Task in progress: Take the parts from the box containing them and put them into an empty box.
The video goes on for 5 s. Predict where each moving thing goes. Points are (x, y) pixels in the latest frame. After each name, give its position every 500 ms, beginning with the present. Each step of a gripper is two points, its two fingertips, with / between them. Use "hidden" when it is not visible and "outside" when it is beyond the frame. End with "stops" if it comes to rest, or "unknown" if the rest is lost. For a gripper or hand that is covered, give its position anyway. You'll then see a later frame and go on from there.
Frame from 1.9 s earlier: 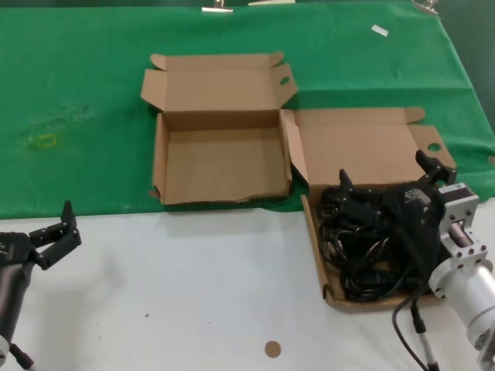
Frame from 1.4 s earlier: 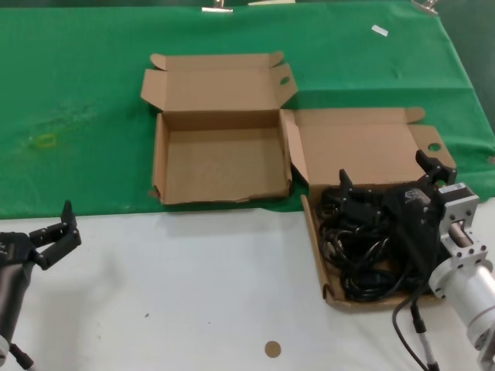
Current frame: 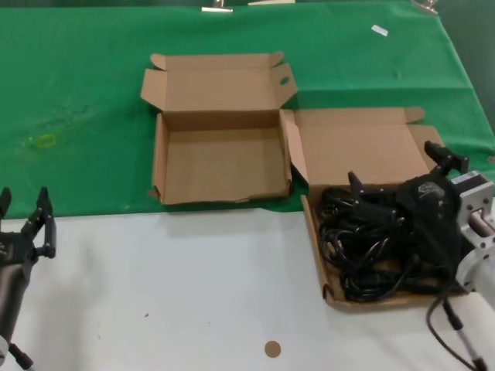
bundled black power cord: (379, 238) (379, 238) (379, 238) (379, 238) (379, 238) (378, 239) (376, 238) (374, 230) (372, 204) (318, 163) (262, 136)
robot's left gripper: (11, 195)/(47, 193) (22, 193)/(37, 192) (27, 192)/(33, 192) stops
robot's right gripper: (355, 177)/(427, 148) (359, 213)/(418, 162) (397, 237)/(435, 167) (426, 274)/(433, 194) (420, 269)/(415, 198) (396, 263)/(391, 216) (388, 255)/(386, 234) (389, 244)/(388, 237) (390, 213)/(389, 206) (338, 168)/(338, 161) (270, 141)/(270, 135)

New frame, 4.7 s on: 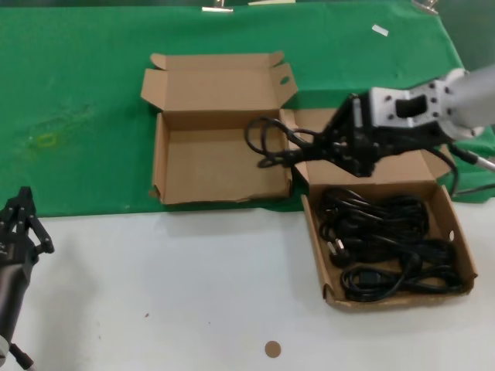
bundled black power cord: (297, 146) (238, 129) (218, 120) (221, 147) stops
robot's left gripper: (27, 192)/(33, 192) (27, 192)/(33, 192) (27, 192)/(33, 192) (27, 192)/(33, 192) (27, 192)/(33, 192) (22, 193)/(37, 192) (7, 196)/(51, 193) outside/(64, 198) outside/(69, 201) stops
robot's right gripper: (310, 154)/(309, 148) (251, 138)/(251, 132) (228, 128)/(228, 123) (227, 123)/(226, 115) (226, 130)/(225, 103) (207, 148)/(216, 99) (207, 159)/(238, 96) (233, 159)/(284, 105) (283, 162)/(347, 125) (341, 173)/(414, 153) (345, 174)/(419, 155)

